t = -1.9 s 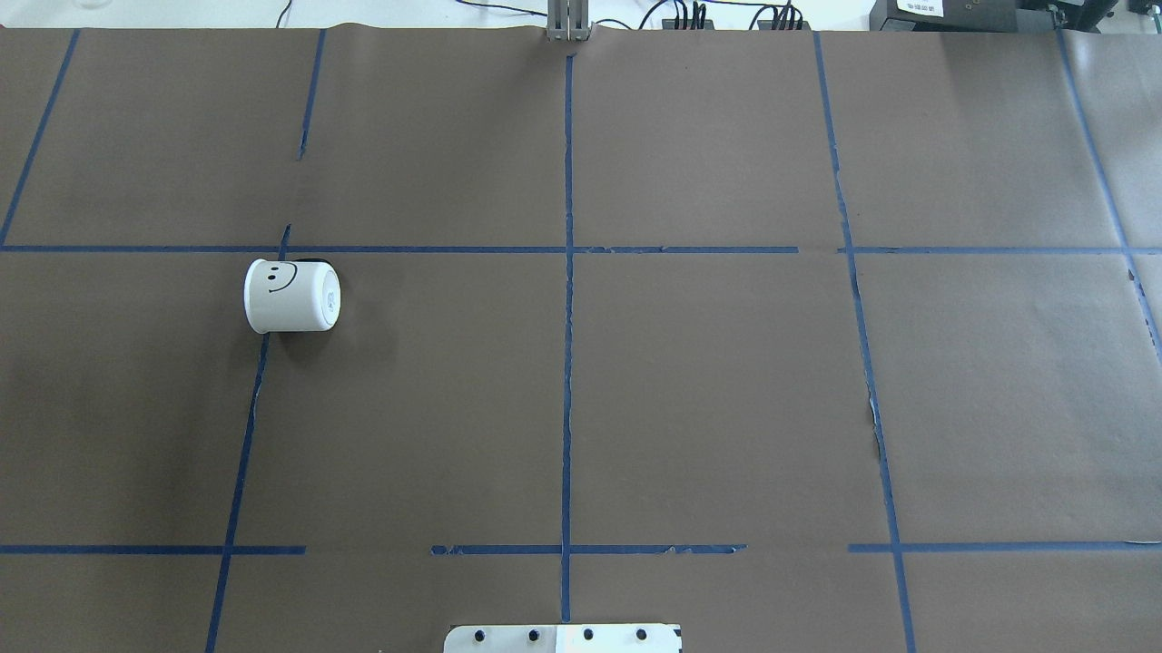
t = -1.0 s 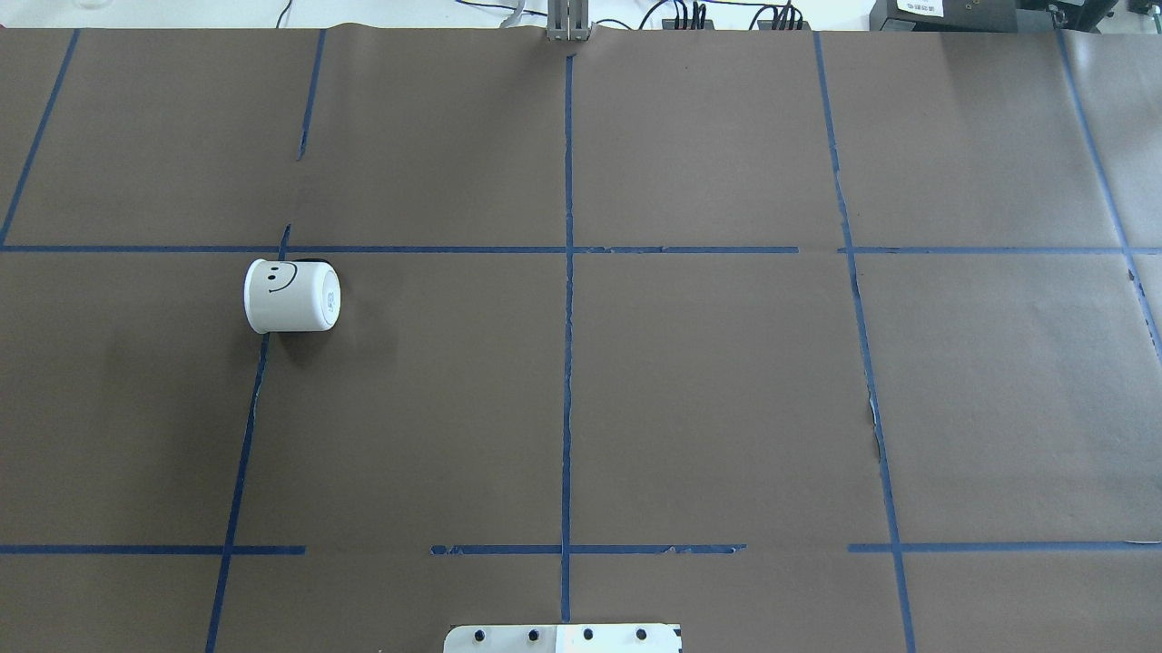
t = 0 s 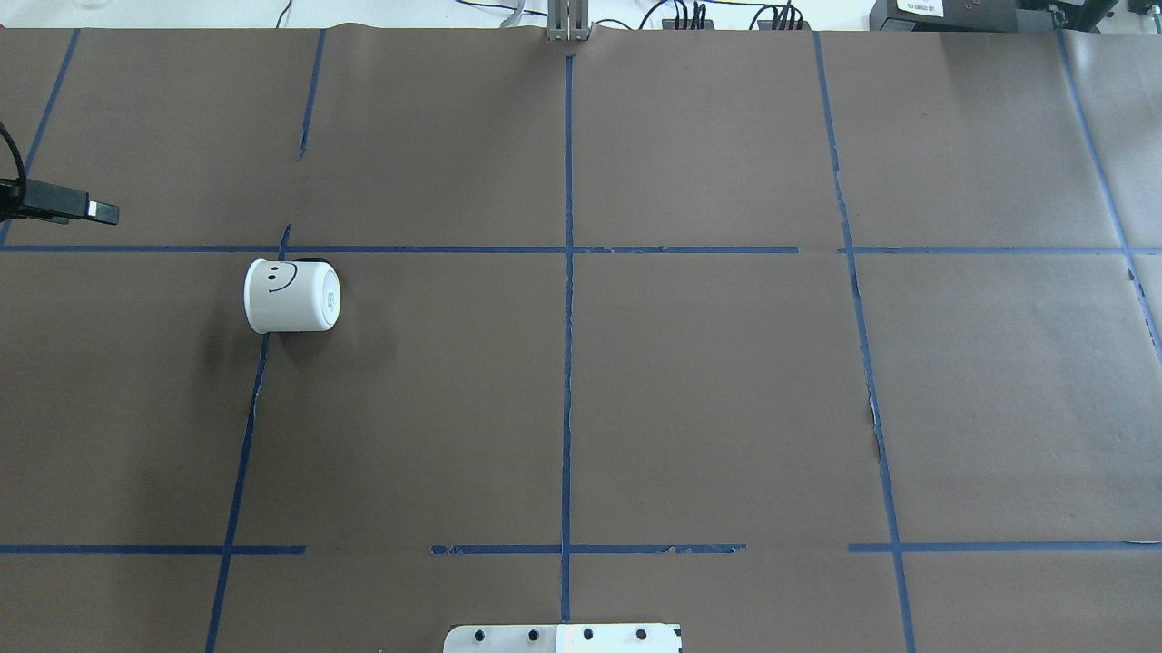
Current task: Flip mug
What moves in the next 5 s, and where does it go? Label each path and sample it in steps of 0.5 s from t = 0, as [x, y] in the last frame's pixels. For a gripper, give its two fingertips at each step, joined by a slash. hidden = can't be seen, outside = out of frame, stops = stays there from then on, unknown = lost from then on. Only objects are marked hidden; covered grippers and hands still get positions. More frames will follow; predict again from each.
white mug with smiley face: [292, 296] [292, 296] [292, 296] [292, 296] [292, 296] [292, 296] [294, 296] [320, 291] [371, 273] [429, 252] [482, 242]
black robot gripper: [118, 214]/[67, 221] [176, 233]/[134, 254] [218, 252]/[189, 283] [237, 252]/[213, 289] [256, 246]/[240, 288] [270, 249]/[257, 294] [290, 263]/[282, 278] [323, 260]/[314, 271] [383, 241]/[373, 252] [450, 217]/[440, 228] [509, 208]/[499, 219]

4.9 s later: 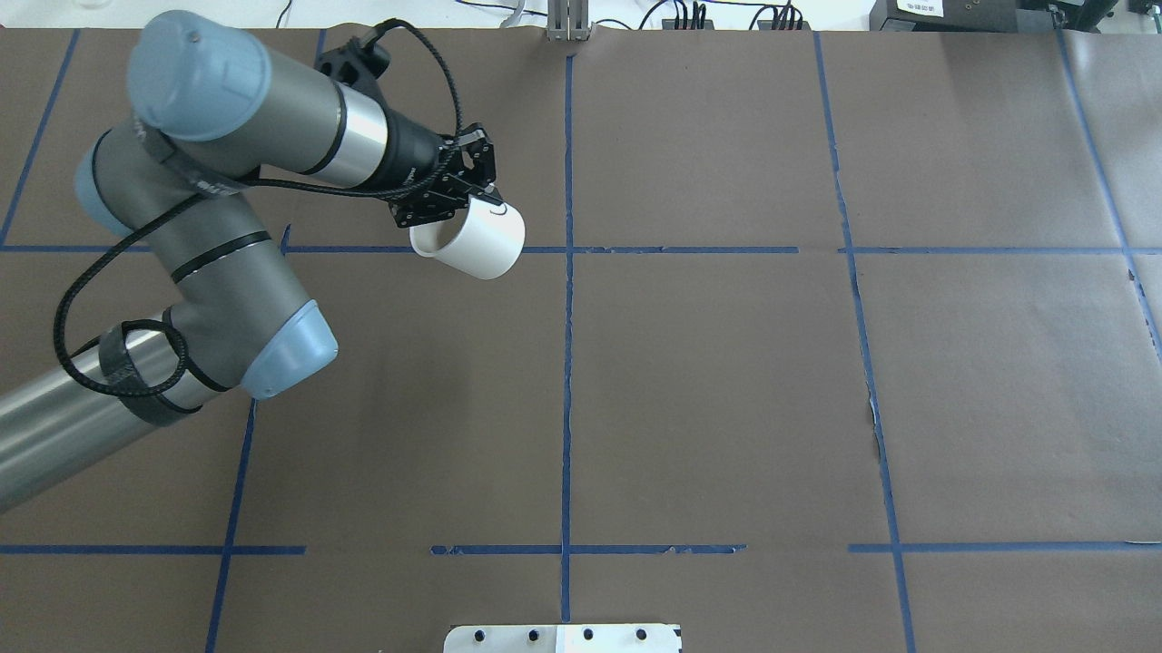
white mug with smiley face: [470, 236] [512, 259] [543, 282] [553, 306] [563, 330] stops
black robot gripper: [499, 200]/[488, 210] [533, 229]/[525, 240] [559, 256]/[553, 267] [568, 279]/[563, 290] [578, 303]/[572, 314] [585, 299]/[573, 328] [584, 269]/[567, 307] [538, 190]/[521, 228] [363, 80]/[341, 110] outside outside

